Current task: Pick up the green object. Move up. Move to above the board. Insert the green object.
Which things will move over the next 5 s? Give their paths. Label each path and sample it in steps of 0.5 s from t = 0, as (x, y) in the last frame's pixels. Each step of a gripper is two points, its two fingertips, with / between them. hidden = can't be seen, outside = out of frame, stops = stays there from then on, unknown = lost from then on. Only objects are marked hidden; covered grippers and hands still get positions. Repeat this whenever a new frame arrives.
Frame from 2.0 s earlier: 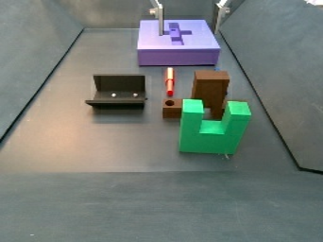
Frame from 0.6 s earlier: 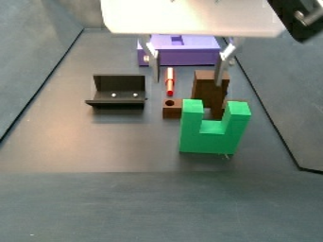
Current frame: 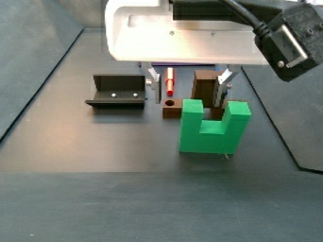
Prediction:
green U-shaped block: (212, 128) (212, 128) (212, 128) (212, 128) (207, 125) (208, 126) (212, 128) (219, 104) (236, 49) (234, 8) hidden
gripper: (158, 98)/(211, 101) (152, 109)/(203, 112) (155, 116)/(203, 118) (157, 119)/(205, 121) (172, 118)/(193, 119) (173, 118)/(195, 119) (176, 120)/(198, 121) (176, 107)/(200, 107) (185, 40)/(216, 40) outside outside

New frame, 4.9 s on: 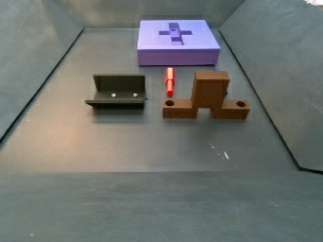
green U-shaped block: hidden hidden hidden hidden hidden hidden (174, 2) (172, 8) (176, 13) (176, 17) (176, 21)
gripper: outside outside outside outside outside outside outside (152, 1)/(165, 1) (157, 7)/(169, 7) (157, 10)/(170, 10) (156, 10)/(169, 10)

